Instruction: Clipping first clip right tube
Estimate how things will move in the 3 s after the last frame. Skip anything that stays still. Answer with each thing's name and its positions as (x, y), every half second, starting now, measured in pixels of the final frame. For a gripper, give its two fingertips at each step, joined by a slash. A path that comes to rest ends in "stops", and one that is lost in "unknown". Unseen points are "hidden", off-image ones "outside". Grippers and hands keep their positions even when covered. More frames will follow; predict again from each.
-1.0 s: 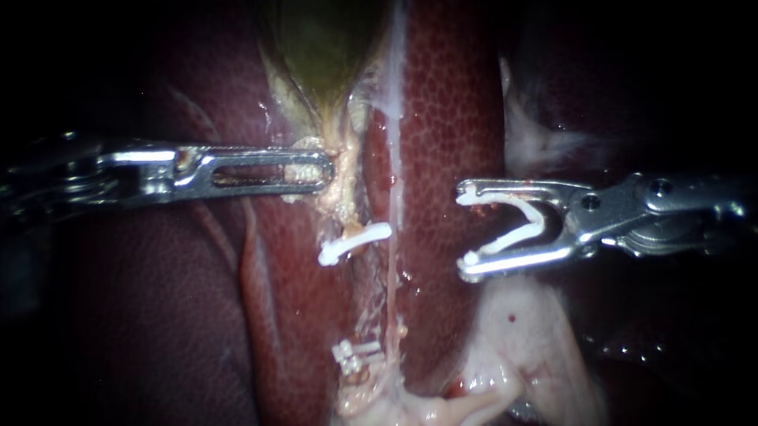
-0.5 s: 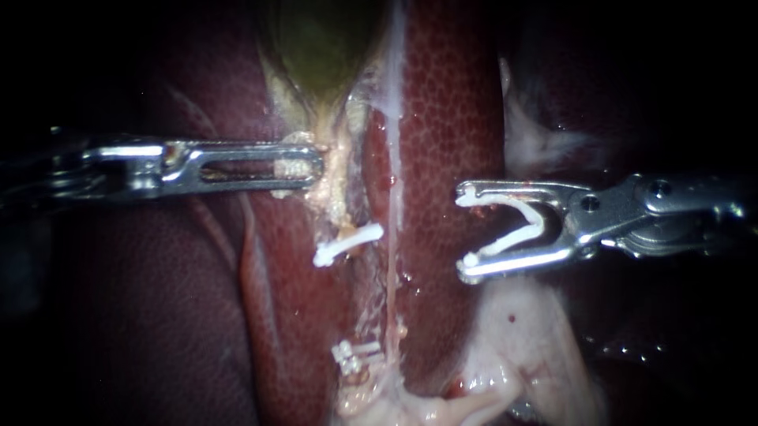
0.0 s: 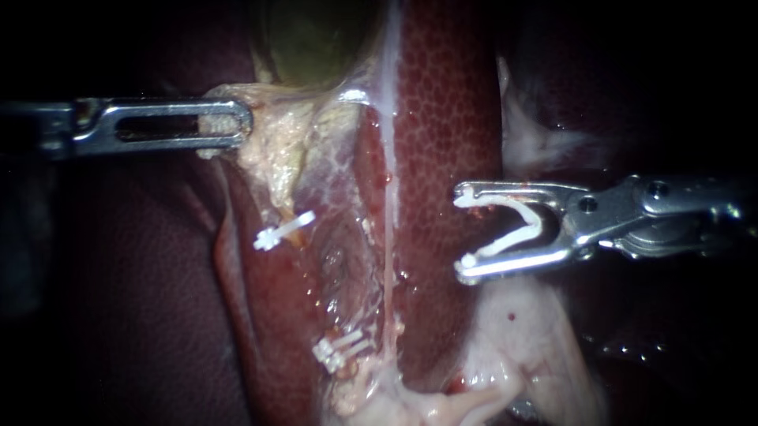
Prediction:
white surgical clip: (502, 226) (470, 243) (424, 288) (387, 316) (377, 321) stops
right gripper: (455, 192)/(456, 276) (429, 211)/(425, 286) (393, 263)/(387, 323) (361, 299)/(353, 349) (347, 308)/(344, 351) (346, 321)/(344, 339) (348, 325)/(347, 337)

